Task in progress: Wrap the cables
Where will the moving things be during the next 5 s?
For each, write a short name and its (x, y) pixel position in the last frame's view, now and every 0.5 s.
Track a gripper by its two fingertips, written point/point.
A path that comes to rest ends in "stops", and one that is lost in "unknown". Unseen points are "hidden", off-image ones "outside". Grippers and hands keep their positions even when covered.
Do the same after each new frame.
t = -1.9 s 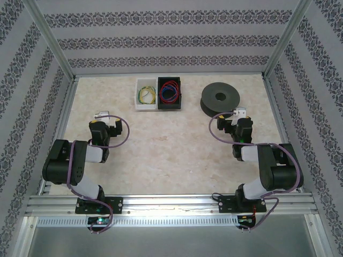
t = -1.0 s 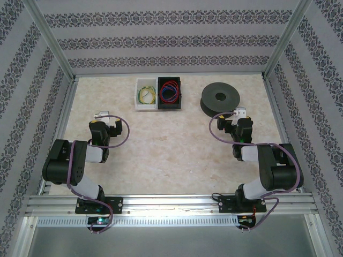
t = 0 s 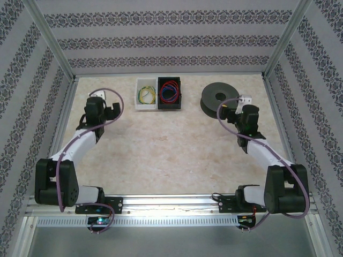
dark grey spool: (220, 100) (220, 100) (220, 100) (219, 100) (219, 99) (215, 103) (194, 120) (172, 138) (167, 139) stops
robot's left gripper: (95, 108)/(115, 105) (102, 116)/(121, 114) (102, 120)/(121, 118) (102, 120)/(121, 118) (102, 120)/(121, 118) (102, 120)/(121, 118) (104, 120)/(123, 119) stops
robot's right gripper: (224, 106)/(243, 108) (231, 101)/(245, 109) (231, 104)/(240, 114) (232, 99)/(237, 105) (234, 99)/(235, 100) (236, 97)/(236, 97) (215, 113)/(215, 113) (186, 127)/(186, 127) (184, 131)/(184, 131) (182, 130)/(188, 135) (179, 97)/(194, 98)

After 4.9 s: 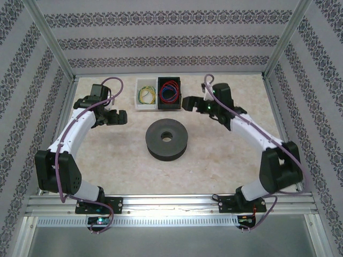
robot's left gripper: (104, 122)/(123, 121) (104, 122)/(123, 121) (105, 122)/(124, 121) (105, 122)/(124, 121) (105, 123)/(124, 122) (105, 123)/(124, 122) (105, 122)/(124, 122) (105, 122)/(124, 121) (110, 117)/(128, 116) (128, 99)/(145, 98) (146, 95)/(160, 96)
robot's right gripper: (183, 102)/(197, 104) (170, 88)/(182, 88) (161, 87)/(171, 87) (161, 87)/(170, 88) (163, 88)/(168, 88) (165, 90)/(166, 90) (166, 89)/(166, 89) (168, 74)/(168, 74) (165, 78)/(165, 78) (176, 77)/(176, 77) (182, 80)/(182, 80)

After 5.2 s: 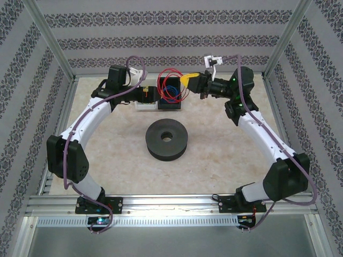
red cable: (172, 85) (175, 81) (172, 83) (170, 84) (169, 85) (168, 86) (167, 86) (167, 86) (163, 77) (162, 86) (155, 84)
robot's left gripper: (149, 94)/(162, 94) (153, 97)/(161, 100) (154, 95)/(161, 99) (155, 93)/(161, 97) (155, 92)/(160, 95) (155, 93)/(158, 94) (155, 92)/(156, 92) (149, 92)/(149, 92) (115, 86)/(115, 86) (83, 84)/(83, 84) (60, 70)/(60, 70)
robot's right gripper: (181, 80)/(181, 80) (183, 75)/(183, 75) (180, 76)/(180, 75) (177, 77)/(177, 77) (175, 79)/(175, 79) (173, 80)/(173, 80) (173, 81)/(173, 81) (180, 83)/(180, 82) (211, 76)/(211, 76) (237, 82)/(237, 82) (242, 87)/(242, 87)

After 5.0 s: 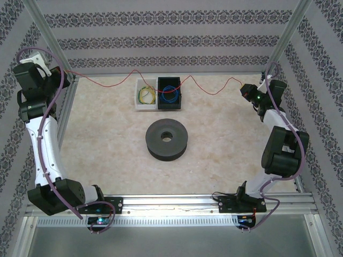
red cable: (155, 84) (156, 86) (159, 89) (162, 91) (159, 96) (159, 93) (160, 88) (162, 83) (168, 81) (175, 80) (177, 81)
robot's left gripper: (60, 70)/(60, 70) (56, 72)/(56, 72) (55, 73)/(55, 73) (55, 73)/(55, 73) (63, 82)/(63, 82) (92, 84)/(92, 84) (100, 79)/(100, 79) (109, 78)/(109, 78) (121, 76)/(121, 76) (123, 74)/(123, 74) (125, 76)/(125, 76)
robot's right gripper: (242, 87)/(242, 87) (248, 93)/(248, 93) (258, 100)/(258, 100) (270, 106)/(270, 106) (247, 98)/(247, 98) (237, 94)/(238, 95) (224, 87)/(230, 89) (201, 72)/(212, 71) (173, 78)/(185, 71) (165, 94)/(174, 83) (157, 97)/(164, 83)

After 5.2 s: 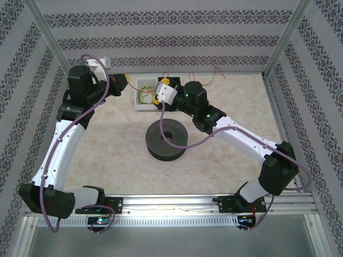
red cable: (177, 81) (177, 82) (177, 86) (178, 95) (179, 99) (179, 102) (182, 104) (189, 107) (195, 111) (196, 108) (193, 98)
robot's left gripper: (127, 76)/(127, 76) (129, 76)/(129, 76) (117, 82)/(128, 83) (109, 76)/(129, 88) (136, 76)/(147, 97) (145, 74)/(151, 88) (151, 87)/(151, 88) (155, 86)/(155, 86) (150, 76)/(150, 77) (147, 75)/(148, 75) (140, 72)/(140, 72)
robot's right gripper: (155, 96)/(162, 83) (154, 90)/(155, 88) (164, 82)/(164, 82) (162, 88)/(162, 88) (161, 94)/(161, 94) (161, 98)/(161, 98) (164, 94)/(164, 94) (166, 92)/(166, 90) (169, 94)/(172, 86) (168, 86)/(173, 76) (164, 82)/(170, 72)

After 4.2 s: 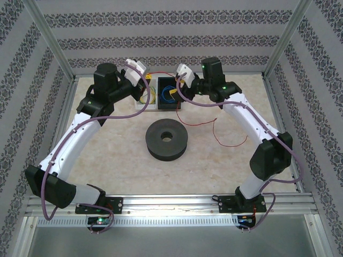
dark grey spool: (167, 140) (167, 140) (167, 140) (167, 140) (167, 140) (167, 140) (163, 137) (146, 124) (126, 122) (122, 119) (122, 118)
red cable: (198, 114) (195, 104) (192, 94) (190, 84) (189, 83) (188, 82) (188, 82) (188, 83) (189, 83) stops
robot's left gripper: (149, 76)/(149, 76) (144, 73)/(144, 73) (138, 71)/(138, 71) (135, 67)/(135, 67) (114, 81)/(136, 92) (134, 138)/(149, 139) (149, 138)/(156, 137) (147, 119)/(147, 119) (125, 121)/(126, 121) (127, 114)/(128, 114) (121, 108)/(130, 110)
robot's right gripper: (170, 92)/(176, 81) (166, 84)/(172, 74) (161, 75)/(166, 67) (155, 60)/(155, 60) (158, 58)/(158, 58) (158, 59)/(158, 59) (158, 58)/(158, 58) (158, 60)/(158, 60) (158, 63)/(158, 63) (158, 65)/(159, 65) (158, 66)/(159, 66)

